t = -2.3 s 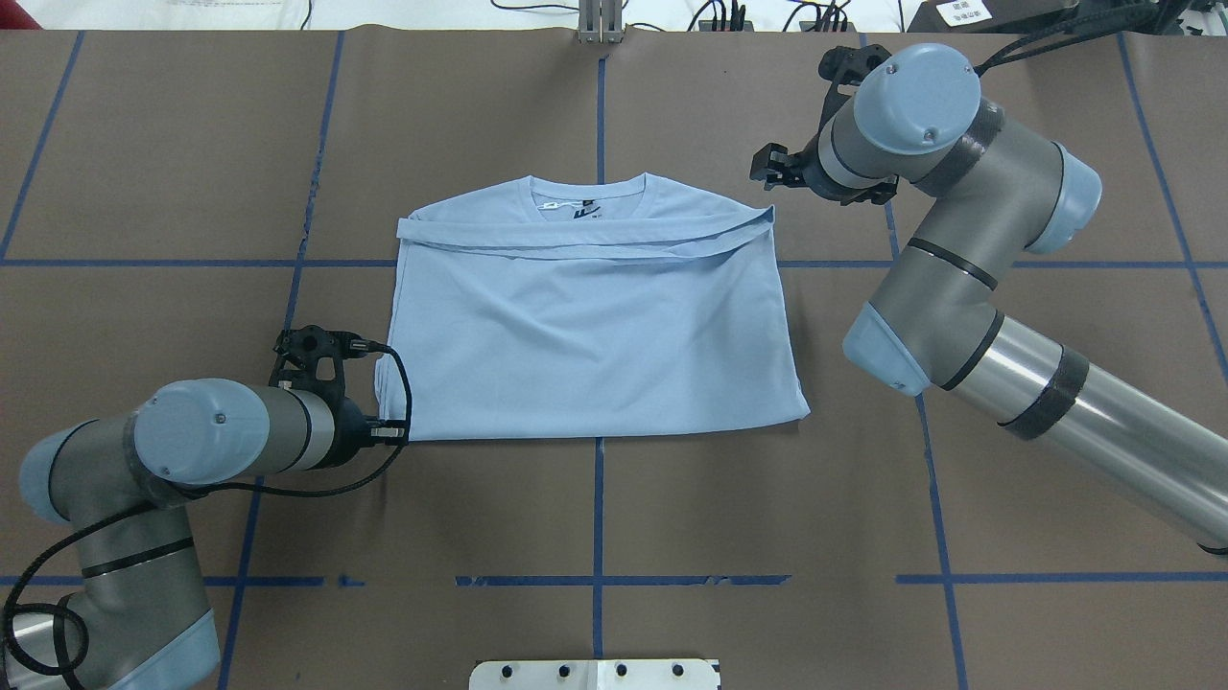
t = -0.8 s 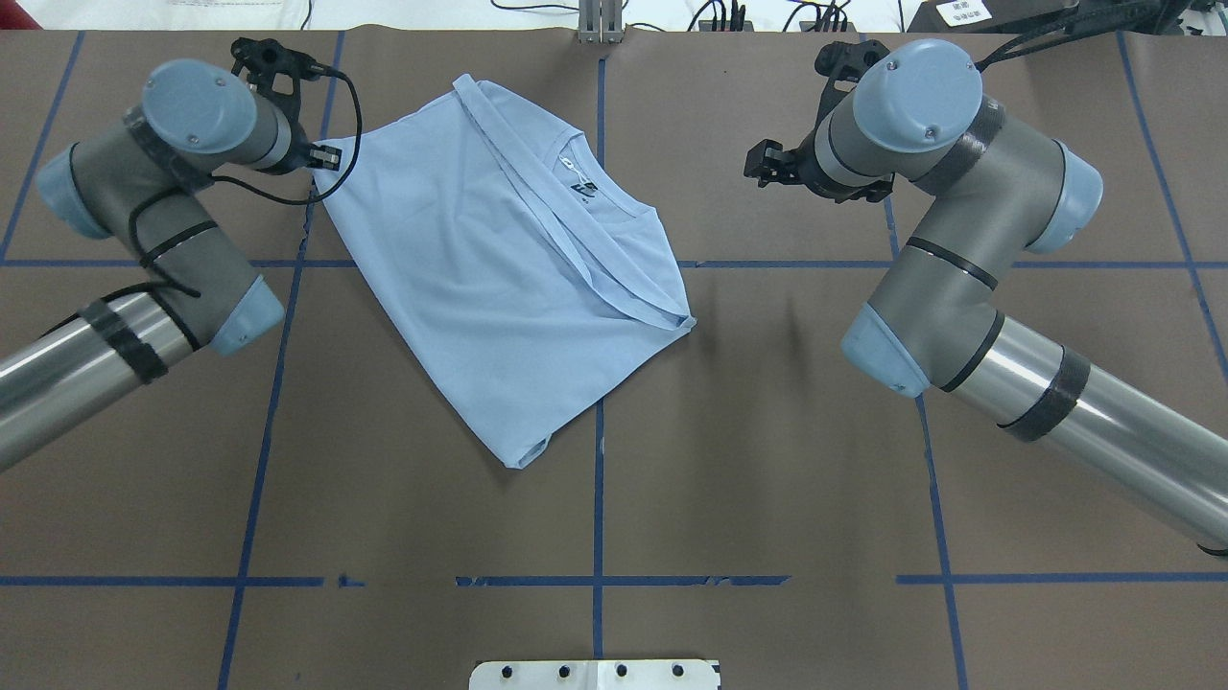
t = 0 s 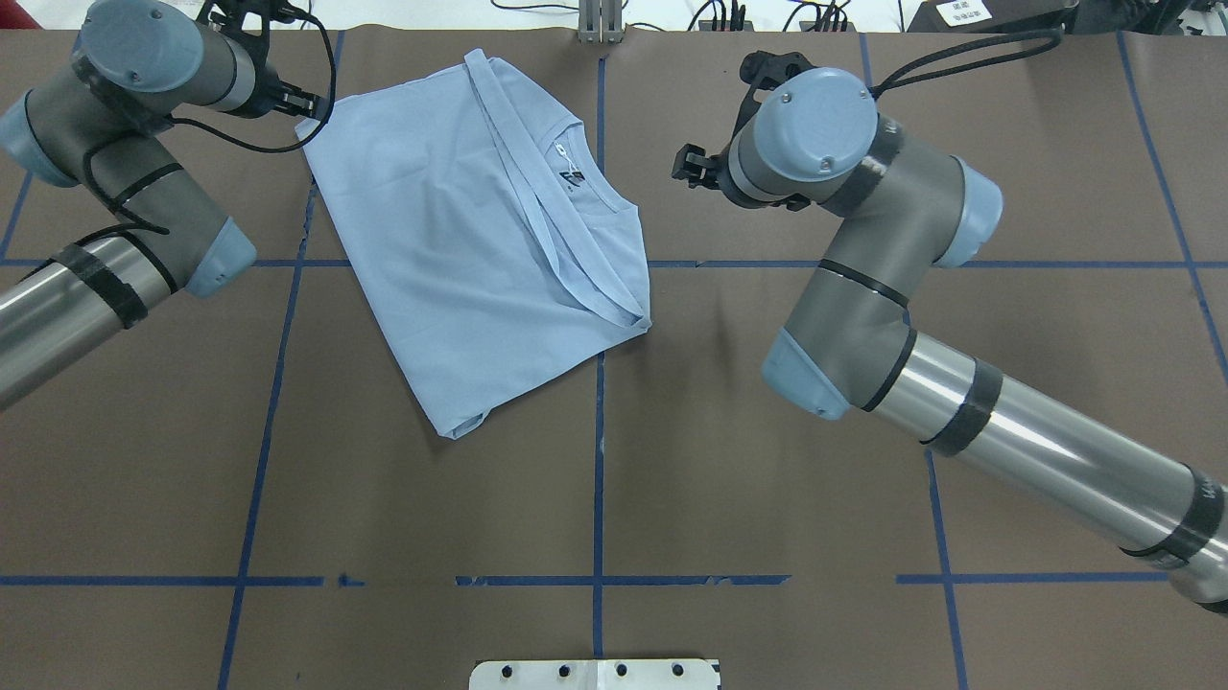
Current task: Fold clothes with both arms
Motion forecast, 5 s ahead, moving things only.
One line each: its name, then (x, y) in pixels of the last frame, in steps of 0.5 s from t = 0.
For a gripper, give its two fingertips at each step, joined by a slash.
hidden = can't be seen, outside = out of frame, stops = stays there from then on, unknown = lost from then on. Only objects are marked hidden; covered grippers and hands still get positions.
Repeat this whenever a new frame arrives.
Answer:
light blue T-shirt: (474, 238) (474, 238) (474, 238) (474, 238) (474, 238) (474, 238) (474, 238) (511, 255) (562, 292) (595, 325) (602, 332)
robot's right gripper: (693, 181)/(761, 200) (635, 197)/(683, 219) (616, 228)/(655, 244) (615, 244)/(652, 259) (617, 251)/(654, 265) (623, 255)/(650, 265) (631, 254)/(632, 254) (667, 256)/(668, 257) (708, 368)/(709, 368) (733, 424)/(735, 425) (690, 421)/(741, 425)

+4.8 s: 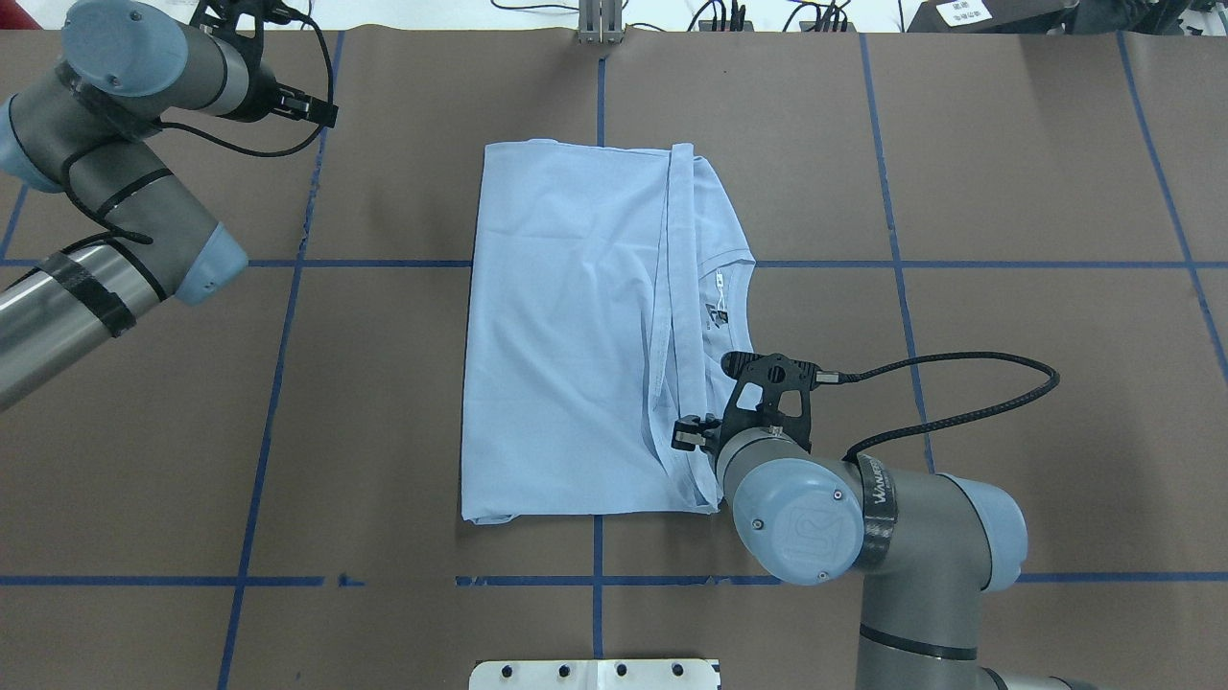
robot's right gripper: (712, 423)/(741, 427) (652, 422)/(723, 423) (642, 423)/(686, 420) (652, 424)/(679, 421) (663, 420)/(666, 420) (672, 410)/(672, 410) (735, 414)/(735, 414) (720, 424)/(752, 422) (694, 341)/(768, 339) (677, 294)/(747, 290) (691, 295)/(734, 290)

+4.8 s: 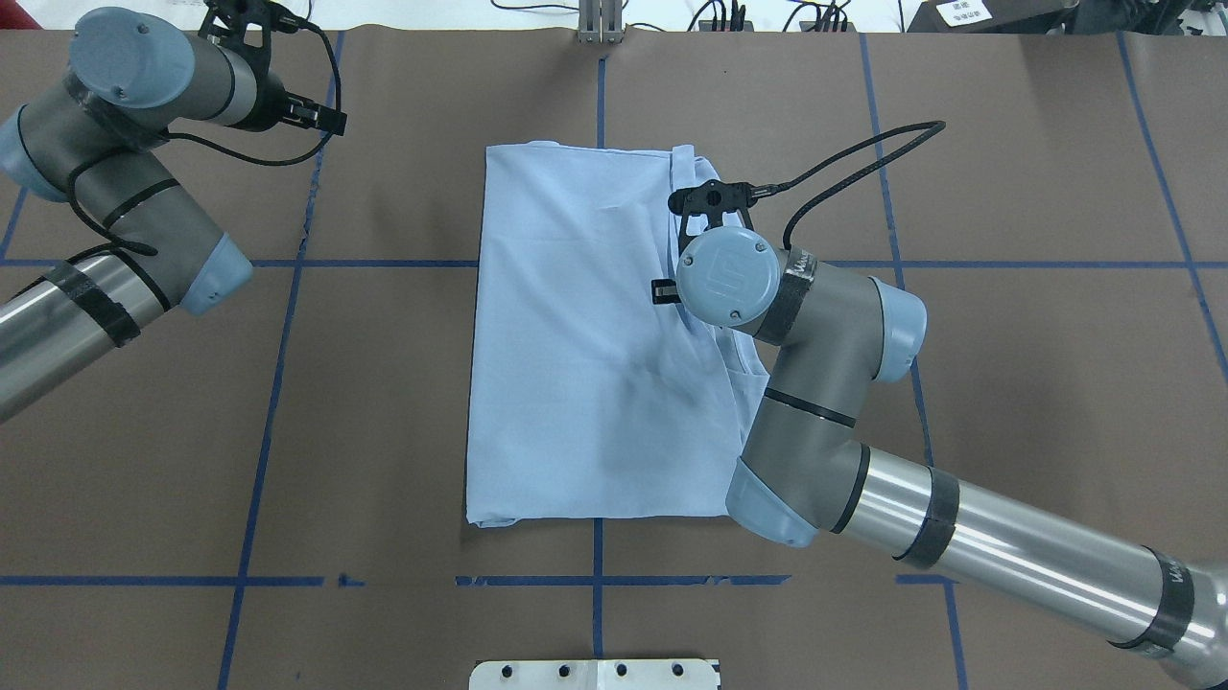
robot's left gripper: (274, 106)/(338, 127) (273, 109)/(337, 130) (272, 110)/(336, 131) (273, 111)/(336, 131) (272, 112)/(336, 132) (273, 112)/(337, 132) (277, 115)/(340, 134) (285, 117)/(349, 136) (346, 203)/(408, 208) (397, 360)/(459, 350) (438, 459)/(482, 441)
robot's right gripper: (688, 294)/(741, 288) (684, 296)/(720, 292) (679, 300)/(710, 297) (677, 307)/(700, 304) (681, 309)/(691, 308) (703, 303)/(703, 303) (739, 311)/(739, 311) (721, 297)/(761, 294) (724, 300)/(791, 310) (764, 371)/(826, 401) (759, 389)/(818, 426)

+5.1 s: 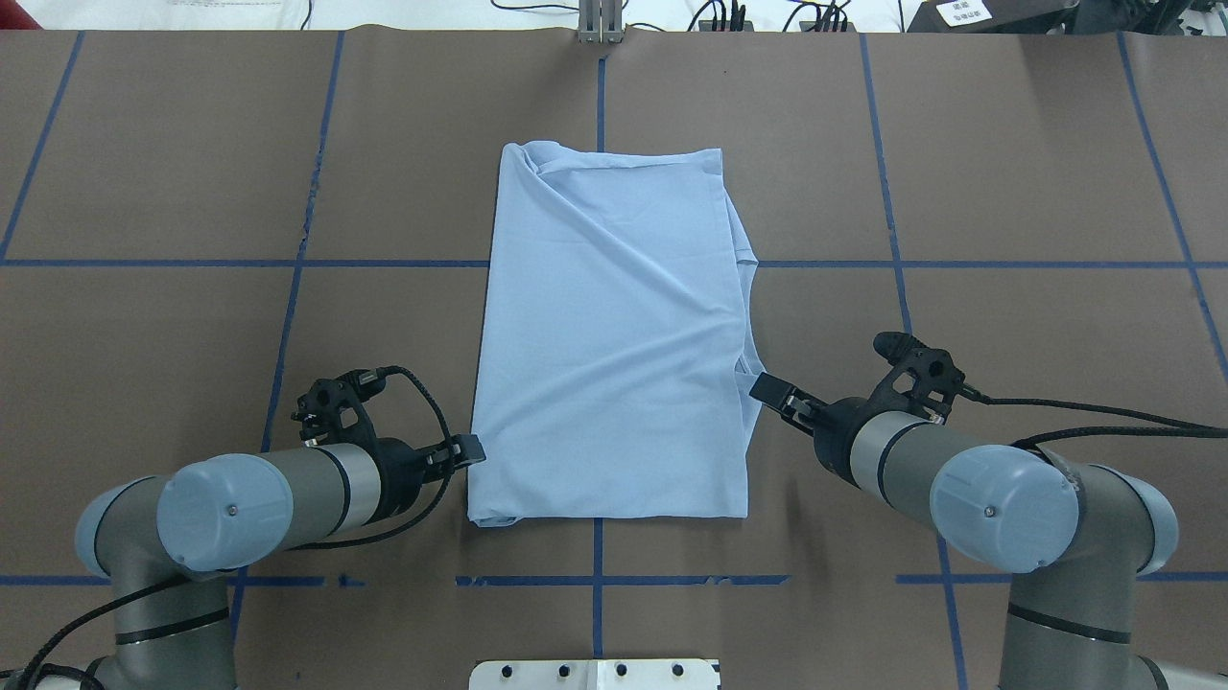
robot's left gripper: (442, 466)/(483, 449) (457, 497)/(496, 481) (468, 502)/(503, 488) (474, 510)/(508, 497) (489, 509)/(505, 503) (500, 506)/(502, 505) stops
robot's right gripper: (759, 389)/(818, 426) (757, 389)/(816, 426) (757, 388)/(816, 425) (757, 388)/(816, 426) (755, 391)/(813, 428) (721, 408)/(768, 445) (707, 443)/(752, 477) (693, 451)/(737, 484) (704, 442)/(751, 474) stops

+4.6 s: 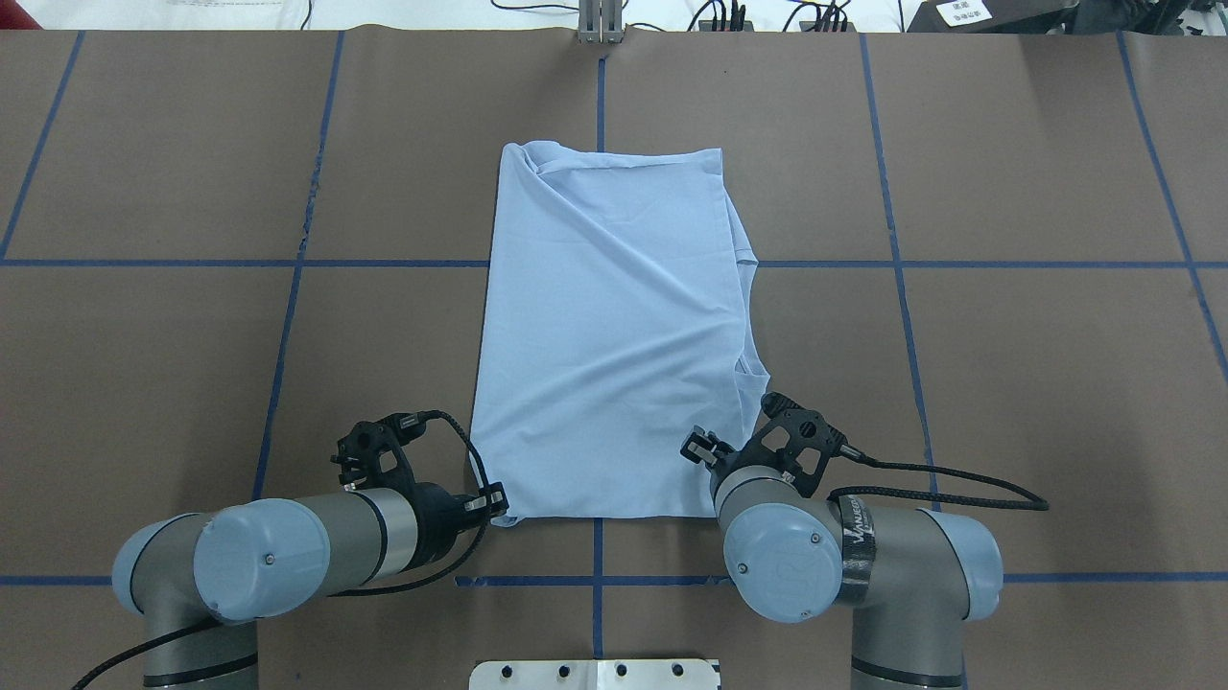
light blue T-shirt: (614, 339) (614, 339) (614, 339) (614, 340) (613, 344) (594, 391) (582, 452) (590, 428) (587, 394) (579, 357) (574, 335)
robot's left gripper: (500, 505)/(502, 505) (501, 505)/(503, 505) (502, 506)/(504, 505) (504, 506)/(506, 505) (504, 509)/(506, 508) (473, 521)/(476, 520) (441, 551)/(444, 550) (490, 464)/(492, 463) (507, 314)/(509, 313) (511, 210)/(513, 210) (504, 195)/(506, 194)
robot's right gripper: (709, 441)/(756, 471) (710, 435)/(752, 463) (723, 443)/(730, 448) (717, 433)/(718, 434) (706, 417)/(708, 418) (728, 439)/(729, 440) (736, 476)/(737, 477) (709, 417)/(710, 418) (692, 342)/(693, 343) (692, 309)/(693, 310) (697, 295)/(699, 297)

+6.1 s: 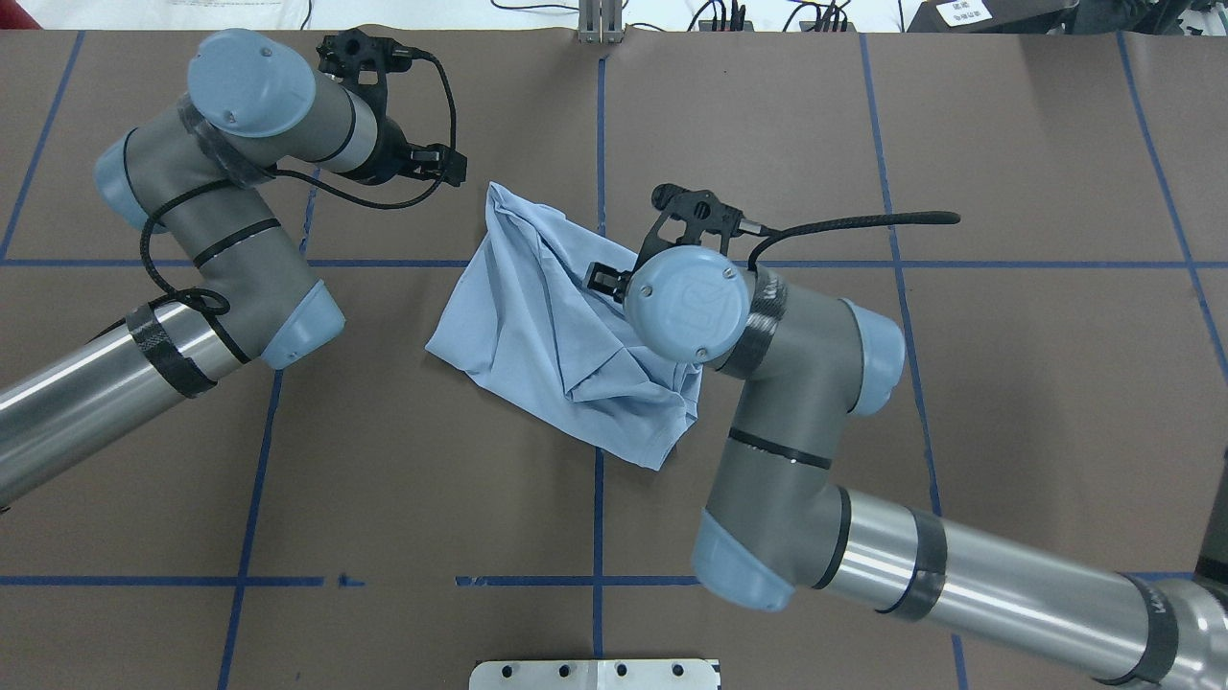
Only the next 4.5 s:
robot's right gripper: (613, 287)/(684, 312) (564, 338)/(633, 353) (566, 349)/(622, 357) (565, 359)/(619, 376) (564, 368)/(616, 394) (570, 376)/(616, 402) (583, 381)/(617, 401) (608, 387)/(608, 387) (632, 328)/(632, 328) (691, 267)/(691, 267)

